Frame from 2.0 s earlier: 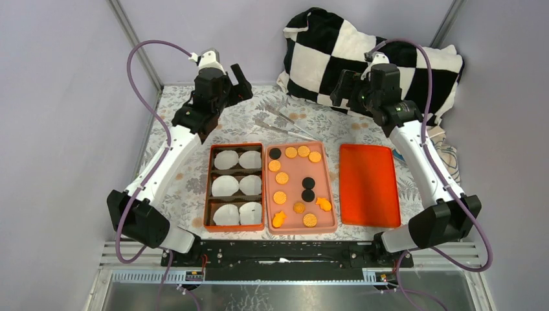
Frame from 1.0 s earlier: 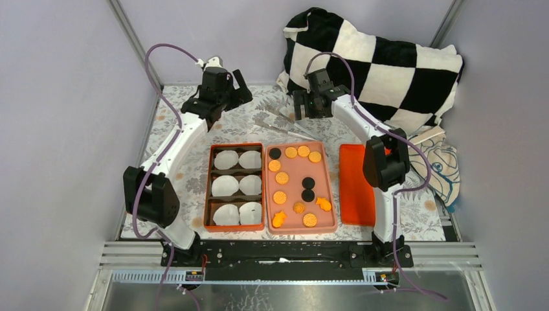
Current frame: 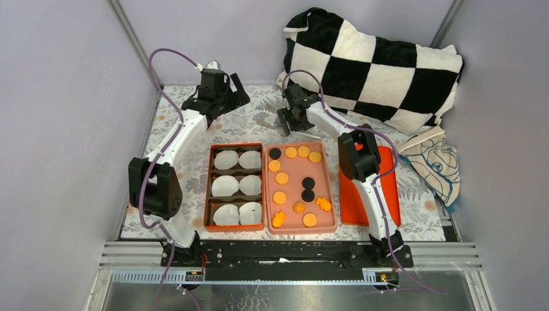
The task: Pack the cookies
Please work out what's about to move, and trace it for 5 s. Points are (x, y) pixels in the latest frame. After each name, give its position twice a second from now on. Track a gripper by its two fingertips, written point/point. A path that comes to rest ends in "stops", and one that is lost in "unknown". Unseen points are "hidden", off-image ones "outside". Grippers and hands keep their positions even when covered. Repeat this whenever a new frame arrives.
metal tongs: (285, 125) (291, 122) (298, 119) (295, 105) (303, 129) (305, 134) (305, 134) (307, 133) (313, 129) (318, 115) (322, 124)
robot's left gripper: (226, 107)/(245, 97) (228, 109)/(247, 99) (229, 109)/(248, 100) (231, 110)/(250, 101) (234, 114)/(252, 106) (240, 142)/(256, 137) (237, 145)/(253, 140) (237, 145)/(253, 140) (237, 146)/(253, 141) (241, 151)/(249, 149) (245, 148)/(248, 148)
robot's right gripper: (288, 135)/(304, 130) (295, 131)/(299, 130) (301, 126)/(301, 126) (304, 120)/(304, 120) (305, 140)/(305, 140) (297, 142)/(310, 139) (300, 136)/(319, 132) (301, 143)/(320, 140) (313, 142)/(316, 142) (314, 126)/(318, 126) (317, 136)/(321, 135)

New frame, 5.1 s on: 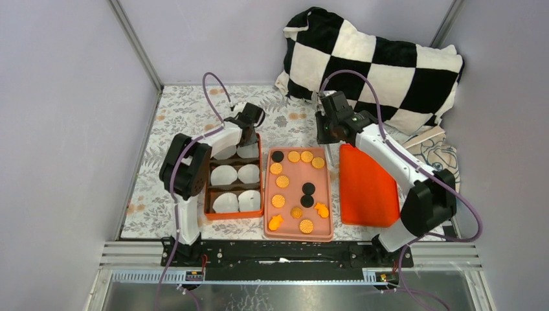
metal tongs: (323, 129) (328, 146) (334, 142) (339, 140) (338, 144) (335, 154) (330, 163) (322, 161) (314, 157) (305, 148) (296, 140)
pink cookie tray: (298, 193) (298, 193) (298, 193) (298, 186) (298, 164) (297, 152) stops
orange box with paper cups: (234, 177) (234, 167) stops
round black cookie: (309, 188) (309, 188) (309, 188) (310, 182) (307, 158) (303, 144) (303, 144) (303, 144) (300, 140) (291, 129) (283, 117)
round orange cookie: (294, 156) (294, 156) (294, 156) (298, 153) (291, 135) (280, 125) stops
round orange cookie: (282, 181) (282, 181) (282, 181) (283, 174) (282, 156) (278, 147) stops
round orange cookie: (278, 201) (278, 201) (278, 201) (279, 192) (281, 172) (282, 163) stops
robot's left gripper: (243, 142)/(246, 141) (249, 128)/(251, 128) (286, 149)/(286, 149) (292, 145)/(292, 145) (272, 126)/(272, 126) (287, 126)/(287, 126) (285, 120)/(285, 120) (279, 129)/(279, 129) (277, 132)/(277, 132) (274, 134)/(274, 134) (225, 120)/(228, 119)
robot's right gripper: (318, 140)/(323, 139) (323, 156)/(327, 156) (328, 151)/(333, 151) (333, 149)/(337, 148) (332, 154)/(337, 154) (327, 162)/(333, 161) (324, 172)/(333, 171) (316, 173)/(327, 171) (312, 174)/(324, 171) (312, 170)/(321, 167) (295, 150)/(305, 147)

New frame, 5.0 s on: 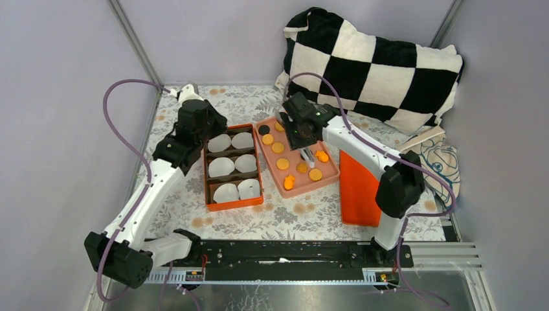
metal tongs: (295, 139) (263, 146) (260, 149) (267, 149) (284, 155) (293, 156) (290, 149) (286, 144) (284, 140) (280, 133) (257, 144)
round black cookie: (282, 116) (245, 129) (243, 137) (243, 141) (244, 142) (244, 142) (243, 142) (243, 142) (243, 142) (243, 142) hidden
round orange cookie: (280, 125) hidden hidden hidden hidden hidden hidden hidden hidden (265, 110) (239, 123)
robot's left gripper: (224, 120)/(227, 119) (222, 125)/(225, 124) (222, 125)/(225, 124) (225, 128)/(228, 126) (229, 129)/(232, 127) (231, 130)/(234, 128) (231, 129)/(234, 128) (231, 130)/(234, 129) (232, 131)/(235, 129) (215, 124)/(217, 123) (185, 125)/(187, 123)
robot's right gripper: (292, 149)/(302, 146) (261, 155)/(269, 151) (260, 159)/(268, 155) (259, 160)/(268, 155) (283, 157)/(292, 152) (291, 164)/(301, 160) (288, 160)/(297, 156) (283, 154)/(292, 151) (281, 151)/(289, 148) (280, 143)/(289, 139) (244, 162)/(253, 157)

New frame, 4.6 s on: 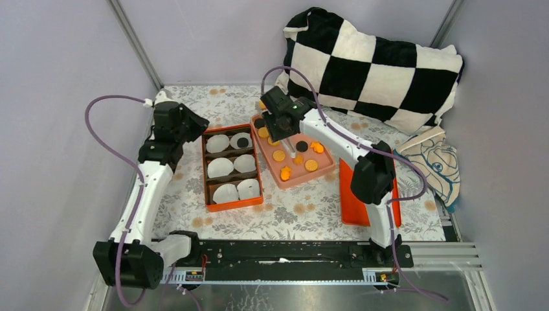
metal tongs: (278, 130) (250, 149) (234, 161) (235, 159) (237, 160) (268, 160) (285, 159) (287, 160) (285, 159) (280, 156) (271, 168)
round orange cookie: (262, 105) (231, 129) (212, 143) (216, 142) (220, 144) stops
robot's left gripper: (204, 123)/(207, 121) (188, 126)/(189, 124) (189, 126)/(191, 124) (190, 126)/(192, 124) (191, 126)/(193, 123) (193, 125)/(194, 123) stops
robot's right gripper: (274, 140)/(283, 136) (237, 168)/(244, 162) (235, 171)/(242, 165) (239, 166)/(247, 159) (240, 166)/(249, 159) (262, 153)/(273, 146) (288, 172)/(299, 166) (286, 172)/(297, 167) (285, 169)/(292, 166) (281, 164)/(289, 159) (264, 189)/(271, 182)

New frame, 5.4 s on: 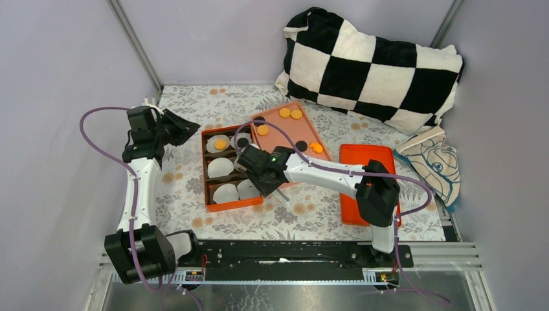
metal tongs: (262, 180) (266, 176) (273, 173) (295, 180) (296, 180) (288, 171) (262, 163) (243, 172) (242, 177) (257, 171) (301, 185)
round orange cookie: hidden hidden hidden hidden hidden hidden (222, 143) (219, 153) (219, 161) (219, 167) (219, 168)
robot's right gripper: (266, 192)/(273, 186) (263, 184)/(273, 176) (276, 182)/(286, 175) (294, 191)/(305, 184) (291, 191)/(302, 185) (289, 184)/(298, 180) (266, 163)/(274, 158) (244, 190)/(251, 184) (241, 190)/(249, 182) (247, 181)/(258, 172) (295, 170)/(306, 165)

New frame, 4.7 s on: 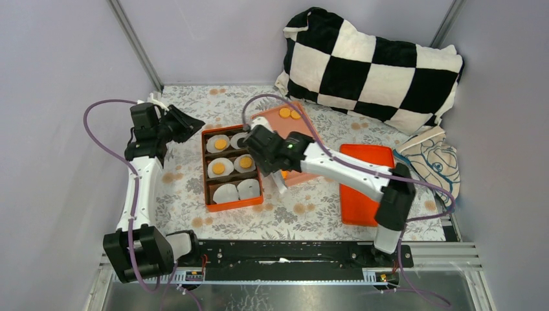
metal tongs: (269, 164) (329, 202) (346, 213) (352, 215) (353, 214) (358, 208) (360, 207) (354, 208) (347, 210) (325, 187) (312, 161)
robot's left gripper: (201, 124)/(204, 122) (206, 124)/(208, 121) (219, 126)/(222, 124) (232, 128)/(235, 126) (235, 130)/(238, 128) stops
robot's right gripper: (267, 167)/(279, 159) (298, 177)/(312, 171) (311, 199)/(324, 196) (321, 219)/(334, 217) (323, 222)/(336, 219) (321, 204)/(335, 200) (320, 192)/(334, 187) (324, 193)/(330, 190) (323, 184)/(323, 184) (302, 151)/(302, 151) (289, 118)/(289, 118)

